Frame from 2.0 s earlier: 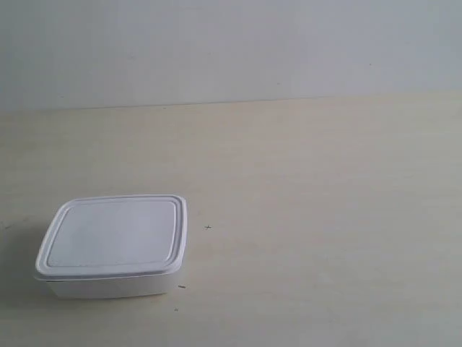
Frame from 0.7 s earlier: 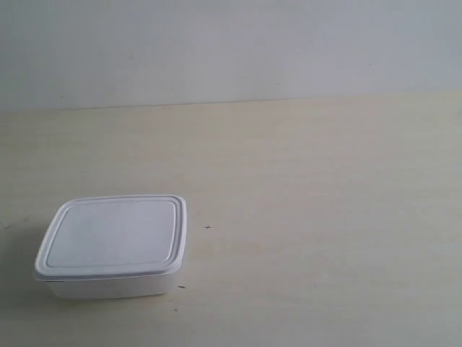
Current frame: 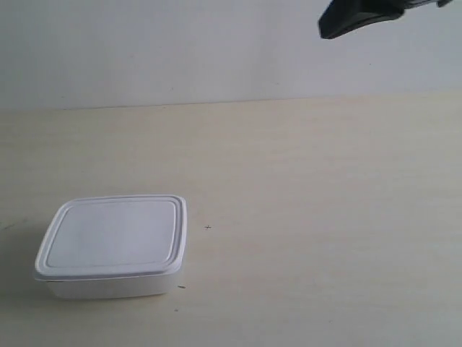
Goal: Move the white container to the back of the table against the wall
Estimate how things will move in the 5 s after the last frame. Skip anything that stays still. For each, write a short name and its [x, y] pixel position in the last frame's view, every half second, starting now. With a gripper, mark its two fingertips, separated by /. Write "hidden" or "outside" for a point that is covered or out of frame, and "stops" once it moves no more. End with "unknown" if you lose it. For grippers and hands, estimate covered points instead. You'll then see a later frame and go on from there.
white lidded container: [113, 246] [113, 246] [113, 246] [113, 246] [113, 246] [113, 246] [113, 245] [116, 236] [120, 225] [124, 213] [129, 199]
robot's left gripper: outside outside outside [14, 313]/[15, 313] [37, 307]/[37, 306] [64, 307]/[64, 306] [63, 296]/[64, 296] [61, 285]/[62, 285] [57, 270]/[57, 270] [71, 250]/[72, 250] [83, 231]/[84, 231]
robot's right gripper: [319, 33]/[319, 33] [210, 113]/[210, 113] [195, 185]/[195, 185] [165, 263]/[165, 263] [147, 292]/[147, 292] [149, 304]/[149, 304] [149, 303]/[149, 303] [148, 288]/[149, 288] [148, 272]/[148, 272] [151, 260]/[151, 260] [173, 243]/[173, 243]

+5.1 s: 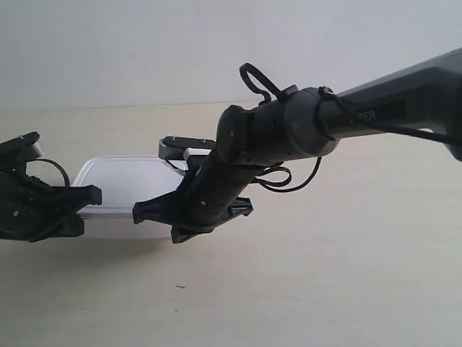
white lidded container: [130, 197] [134, 183] [139, 172] [143, 159] [147, 149] [148, 142] [150, 136] [153, 130] [158, 124] [163, 117] [165, 114]
robot's left gripper: [85, 229]/[86, 229] [96, 216]/[96, 216] [100, 200]/[100, 200] [105, 187]/[106, 186] [111, 175]/[112, 175] [113, 174]/[113, 174] [116, 162]/[116, 162] [117, 156]/[117, 156] [123, 146]/[123, 146] [129, 143]/[129, 143] [135, 140]/[135, 140]
robot's right gripper: [174, 238]/[174, 238] [169, 216]/[170, 216] [168, 205]/[169, 205] [177, 187]/[177, 187] [176, 178]/[176, 178] [172, 162]/[172, 162] [174, 160]/[175, 160] [174, 147]/[174, 147] [177, 141]/[177, 141] [186, 138]/[186, 138] [186, 140]/[186, 140]

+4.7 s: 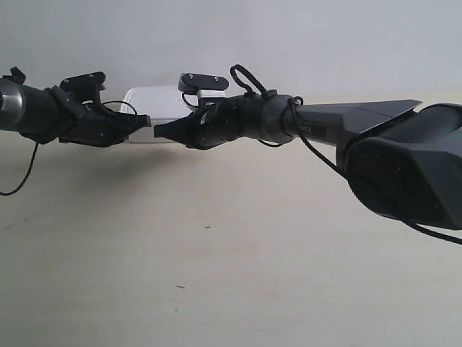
robot's left gripper: [130, 136]/[130, 136] [137, 144]/[138, 144] [140, 144]/[141, 144] [160, 129]/[160, 129] [169, 122]/[169, 122] [173, 128]/[174, 128] [181, 137]/[181, 137] [142, 123]/[143, 123] [38, 79]/[38, 79] outside outside
robot's right gripper: [186, 139]/[186, 139] [189, 147]/[189, 147] [188, 153]/[188, 153] [210, 160]/[210, 160] [210, 131]/[210, 131] [210, 130]/[210, 130] [210, 130]/[210, 130] [212, 134]/[212, 133] [272, 140]/[272, 139] [391, 113]/[392, 113] outside

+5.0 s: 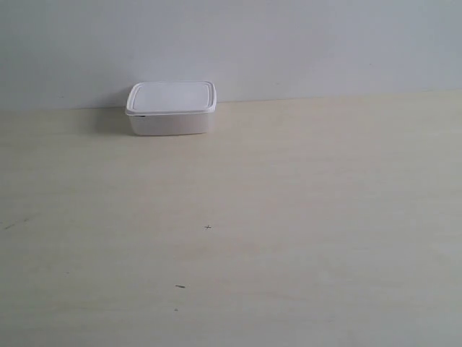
robot's right gripper: outside [447, 140]/[448, 139] [442, 138]/[443, 138] [444, 138]/[444, 138] outside outside outside stops

